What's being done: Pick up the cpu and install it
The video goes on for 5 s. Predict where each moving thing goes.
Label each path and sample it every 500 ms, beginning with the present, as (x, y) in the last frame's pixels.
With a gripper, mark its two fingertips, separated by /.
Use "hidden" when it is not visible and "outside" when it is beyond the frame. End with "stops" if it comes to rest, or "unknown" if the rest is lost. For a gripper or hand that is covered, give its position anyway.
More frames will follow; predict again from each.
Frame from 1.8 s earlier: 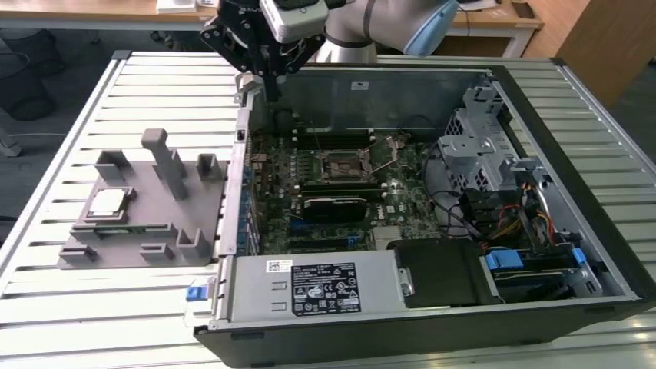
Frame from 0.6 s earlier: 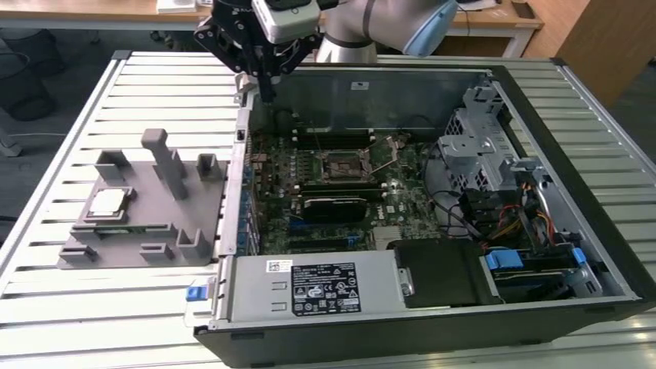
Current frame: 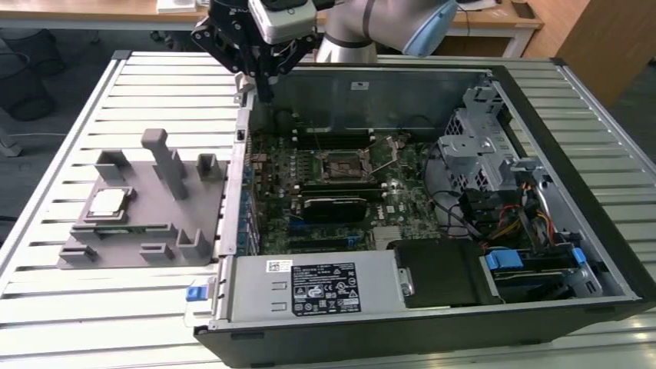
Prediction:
gripper: (267, 103)/(266, 103) (265, 103)/(265, 103) (264, 103)/(263, 103) (262, 103)/(261, 103) (260, 104)/(260, 104) (258, 104)/(258, 104) (256, 104)/(256, 104) (255, 104)/(254, 104) stops

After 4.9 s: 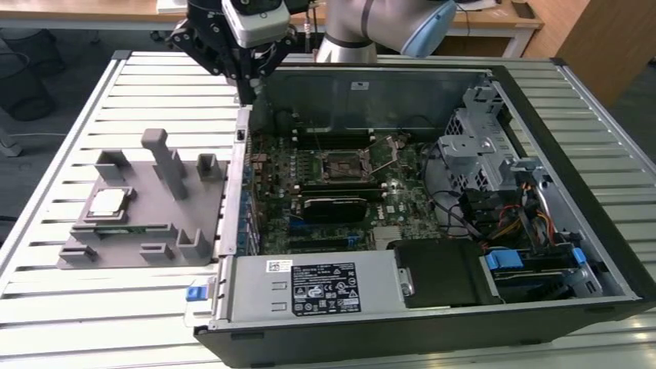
gripper: (250, 105)/(250, 105) (248, 105)/(248, 105) (245, 105)/(244, 105) (243, 105)/(243, 105) (242, 106)/(241, 106) (240, 106)/(240, 106) (239, 106)/(238, 106) (237, 106)/(237, 106) stops

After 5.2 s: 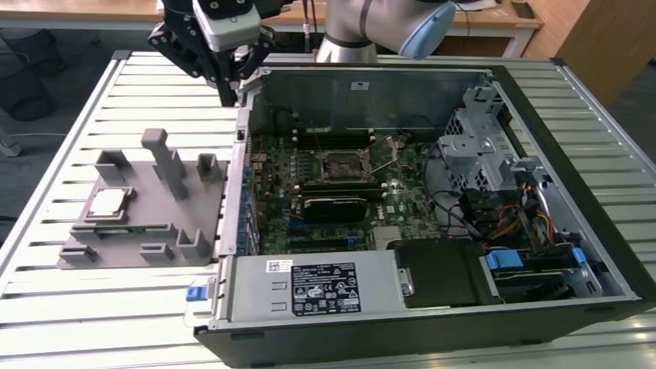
gripper: (232, 107)/(232, 107) (231, 107)/(230, 107) (229, 107)/(229, 107) (228, 108)/(227, 107) (226, 108)/(225, 108) (224, 108)/(224, 108) (223, 108)/(222, 108) (221, 108)/(221, 108) stops

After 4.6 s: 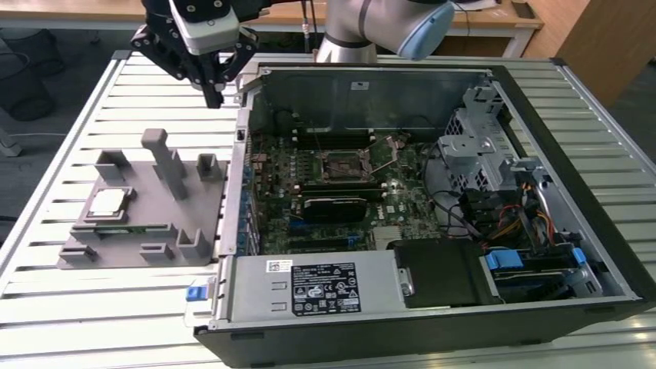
gripper: (218, 109)/(217, 109) (216, 109)/(216, 109) (214, 109)/(214, 109) (212, 109)/(212, 109) (211, 109)/(210, 109) (209, 109)/(208, 109) (207, 110)/(206, 110) (205, 110)/(205, 110) (203, 110)/(203, 110) stops

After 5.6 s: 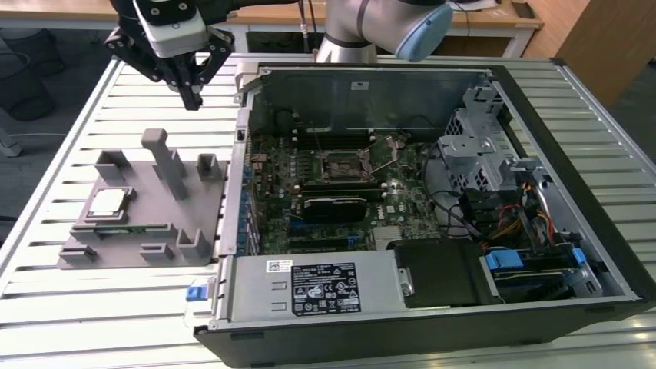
gripper: (197, 110)/(197, 110) (195, 111)/(195, 111) (192, 111)/(192, 111) (189, 111)/(188, 111) (187, 111)/(186, 111) (184, 111)/(184, 111) (182, 111)/(182, 111) (180, 112)/(180, 112) (178, 112)/(177, 112) stops

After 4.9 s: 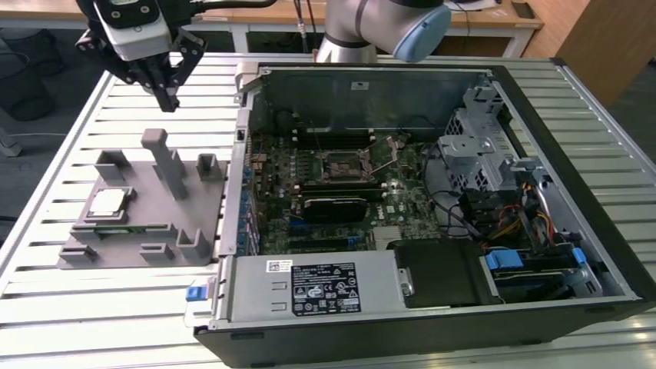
gripper: (174, 112)/(174, 112) (172, 112)/(171, 112) (169, 113)/(169, 112) (167, 113)/(166, 113) (164, 113)/(163, 113) (161, 113)/(161, 113) (159, 113)/(158, 113) (156, 114)/(155, 114) (152, 114)/(151, 114) (146, 114)/(146, 114) (141, 115)/(140, 115)

